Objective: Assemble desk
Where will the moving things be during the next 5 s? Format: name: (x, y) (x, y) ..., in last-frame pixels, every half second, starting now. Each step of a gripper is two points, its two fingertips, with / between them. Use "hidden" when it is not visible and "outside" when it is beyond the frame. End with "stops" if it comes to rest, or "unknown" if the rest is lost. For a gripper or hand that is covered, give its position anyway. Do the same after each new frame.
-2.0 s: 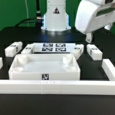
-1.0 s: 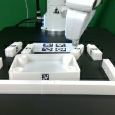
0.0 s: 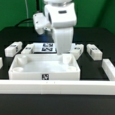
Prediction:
gripper: (59, 53)/(55, 41) (57, 56)/(54, 44) (56, 56)/(52, 45) (53, 56)/(50, 45) (47, 56)/(45, 44) (47, 56)/(45, 45) (45, 57)/(43, 48) (43, 58)/(43, 50) (50, 62)/(50, 54) (49, 62)/(49, 57) (49, 60)/(49, 59)

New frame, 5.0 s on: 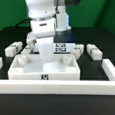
white square tabletop: (44, 68) (44, 68) (56, 69) (69, 70) (73, 71) stops
gripper: (49, 60)/(49, 59) (49, 60)/(49, 59) (60, 61)/(60, 60) (77, 63)/(77, 62) (77, 64)/(76, 63) (77, 64)/(76, 58) (77, 54)/(78, 47) (75, 54)/(77, 47) (76, 51)/(88, 46) (75, 50)/(90, 46) (88, 49)/(105, 47)

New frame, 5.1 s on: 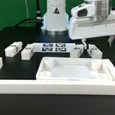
white table leg: (95, 52) (95, 52) (95, 52) (95, 52) (95, 52) (95, 52) (95, 52) (98, 52) (97, 48) (95, 41) (96, 42)
gripper: (88, 49)/(106, 47) (87, 46)/(104, 45) (86, 47)/(103, 45) (88, 49)/(104, 47) (90, 50)/(105, 48) (91, 53)/(107, 51) (92, 56)/(108, 53) (98, 55)/(105, 54) (97, 52)/(104, 50) (94, 42)/(101, 41) (94, 42)/(102, 40)

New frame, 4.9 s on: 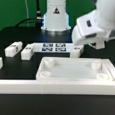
white table leg: (95, 43) (97, 36) (99, 34) (103, 30) (106, 35) (111, 37) (111, 42) (113, 44) (105, 50) (108, 52) (110, 54)
gripper: (94, 44)/(102, 42) (94, 35)/(102, 33) (94, 35)/(103, 33) (99, 23)/(108, 22) (102, 26)/(111, 25) (108, 26)/outside (105, 30)/outside (108, 32)/outside (100, 36)/(110, 36) (106, 40)/outside (105, 41)/outside

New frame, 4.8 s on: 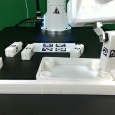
white table leg: (110, 53) (109, 55) (107, 57) (106, 58) stops
gripper: (107, 41)/outside (104, 41)/(113, 40) (103, 44)/(113, 43) (103, 47)/(113, 46) (98, 48)/outside (99, 41)/outside (101, 38)/outside (100, 45)/outside (99, 46)/outside (96, 47)/outside (102, 46)/(112, 43)

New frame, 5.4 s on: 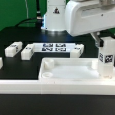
gripper: (102, 46)/(112, 43) (101, 45)/(113, 44) (103, 44)/(114, 46) (106, 44)/outside (98, 44)/outside (98, 47)/outside (100, 49)/outside (105, 49)/(114, 45) (104, 48)/(114, 46) (102, 48)/(113, 47) (101, 48)/(113, 48)

